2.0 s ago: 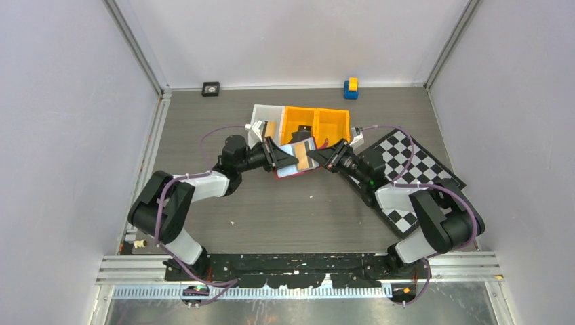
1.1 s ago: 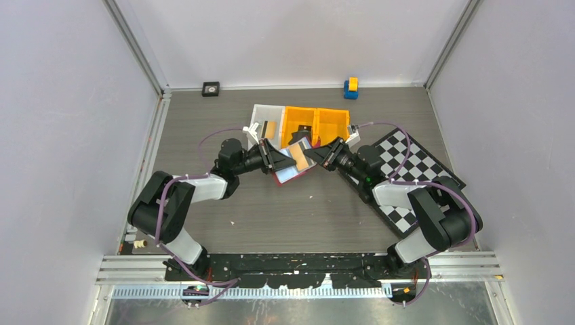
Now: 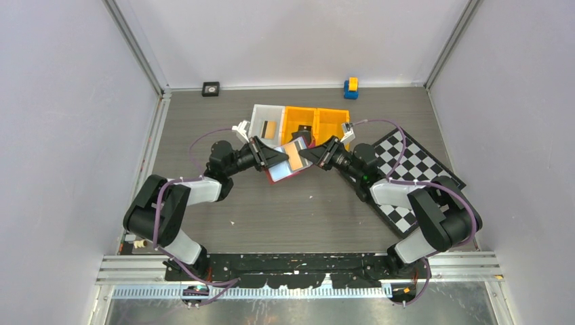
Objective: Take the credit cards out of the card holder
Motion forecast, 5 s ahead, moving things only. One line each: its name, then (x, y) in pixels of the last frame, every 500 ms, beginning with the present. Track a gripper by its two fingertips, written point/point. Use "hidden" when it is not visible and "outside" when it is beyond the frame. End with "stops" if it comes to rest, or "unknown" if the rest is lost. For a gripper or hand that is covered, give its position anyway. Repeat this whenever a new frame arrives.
robot's left gripper: (288, 156)/(289, 156) (287, 158)/(287, 157) (286, 158)/(287, 156) (281, 160)/(283, 158) (272, 161)/(283, 154) (279, 165)/(289, 159) (288, 161)/(288, 161) (287, 158)/(288, 158) stops
robot's right gripper: (299, 153)/(300, 154) (297, 154)/(298, 155) (296, 155)/(298, 156) (295, 156)/(296, 157) (314, 157)/(316, 158) (311, 155)/(313, 156) (308, 157)/(310, 158) (304, 155)/(306, 155) (297, 162)/(303, 162) (302, 158)/(307, 158) (305, 158)/(308, 158)

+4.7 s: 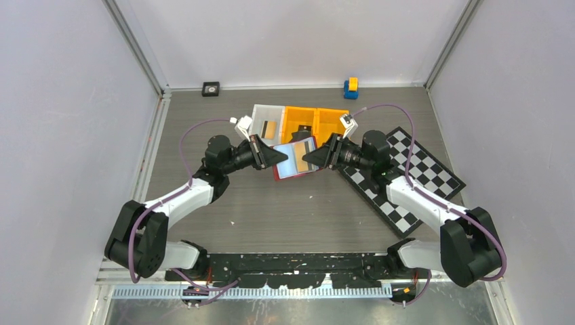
red card holder: (295, 159) (295, 159) (303, 154) (304, 153) (305, 152) (305, 152) (302, 152) (299, 152) stops
orange credit card with black stripe: (302, 157) (302, 157) (312, 153) (312, 152) (312, 152) (312, 152) (309, 151) (306, 151) stops
robot's left gripper: (287, 156)/(287, 156) (285, 156)/(286, 156) (264, 157)/(276, 154) (288, 164)/(295, 166) (298, 167)/(305, 167) (294, 164)/(299, 162) (297, 164)/(300, 163) (299, 162)/(301, 161) (299, 160)/(300, 159) stops
robot's right gripper: (304, 157)/(308, 157) (306, 158)/(308, 158) (315, 154)/(317, 154) (318, 154)/(320, 155) (316, 153)/(317, 154) (314, 152)/(316, 153) (312, 153)/(313, 154) (309, 151)/(310, 152) (308, 151)/(309, 152) (305, 150)/(306, 150) (304, 150)/(305, 150)

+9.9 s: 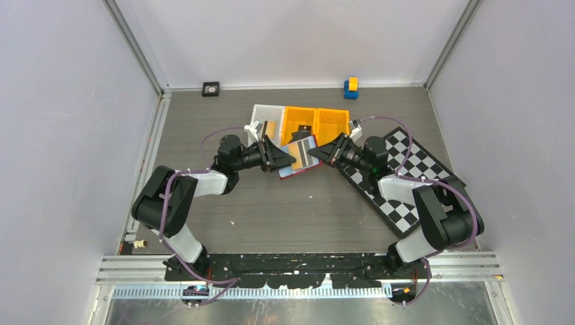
red card holder: (298, 156) (298, 156) (319, 154) (323, 156) (324, 156) (324, 156) (323, 156) (321, 159) (316, 160) (310, 160) (307, 160)
orange credit card with black stripe: (299, 155) (299, 155) (290, 156) (275, 134) (268, 128) (269, 134) stops
robot's left gripper: (294, 162)/(296, 159) (294, 160)/(294, 160) (287, 161)/(288, 161) (268, 136)/(268, 136) (269, 134)/(270, 134) (260, 134)/(274, 134) (250, 149)/(273, 143) (262, 172)/(282, 167) (274, 170)/(290, 167) (275, 169)/(292, 166) (281, 168)/(296, 167)
robot's right gripper: (308, 152)/(309, 153) (311, 151)/(312, 152) (331, 151)/(332, 152) (335, 152)/(336, 154) (336, 153)/(337, 154) (336, 153)/(337, 154) (335, 155)/(336, 156) (330, 160)/(332, 161) (321, 165)/(323, 166) (322, 160)/(323, 161) (317, 160)/(318, 160)

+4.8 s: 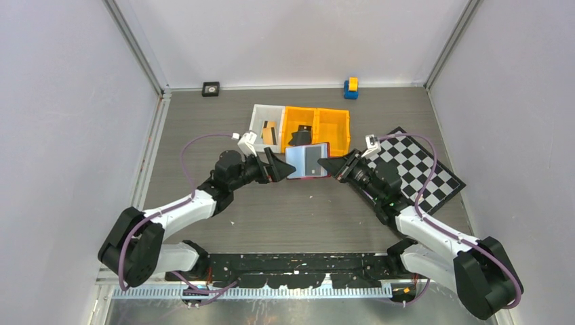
red card holder: (307, 161) (308, 159) (308, 158) (308, 159) (302, 158) (300, 157) (301, 161) (298, 166) (294, 169) (291, 170) (285, 170)
robot's left gripper: (279, 169)/(295, 167) (284, 165)/(296, 165) (281, 162)/(295, 164) (283, 162)/(296, 164) (281, 164)/(294, 163) (287, 165)/(295, 164) (290, 163)/(293, 163) (289, 165)/(289, 165) (286, 168)/(286, 168) (285, 168)/(286, 168) (279, 171)/(280, 171)
robot's right gripper: (320, 160)/(321, 160) (315, 161)/(316, 161) (322, 158)/(323, 158) (321, 160)/(322, 160) (316, 154)/(317, 155) (316, 153)/(316, 154) (314, 158)/(315, 159) (312, 162)/(313, 163) (312, 163)/(316, 165) (306, 166)/(320, 167) (284, 188)/(300, 177)

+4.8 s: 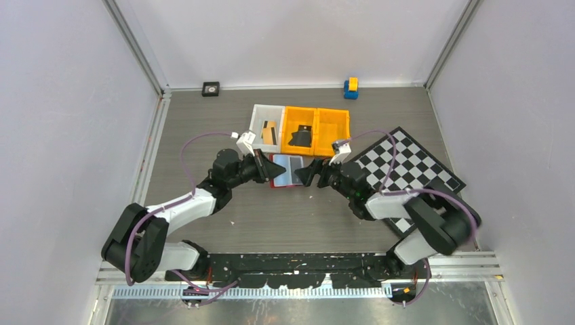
red card holder: (287, 171) (282, 169) (276, 168) (274, 169) (274, 164) (275, 165) (277, 165) (280, 163) (285, 160) (283, 156) (284, 154)
robot's left gripper: (283, 168)/(284, 168) (278, 169)/(279, 169) (276, 166)/(276, 166) (276, 166)/(277, 166) (275, 162)/(276, 162) (275, 162)/(276, 162) (275, 164)/(276, 164) (278, 162)/(279, 162) (283, 157)/(283, 157) stops
robot's right gripper: (296, 171)/(313, 167) (272, 194)/(284, 178) (263, 191)/(273, 174) (273, 192)/(286, 177) (276, 182)/(290, 171) (291, 167)/(307, 164) (298, 151)/(315, 153) (299, 154)/(313, 158) (303, 143)/(307, 148) (301, 144)/(304, 148) (297, 147)/(299, 151)

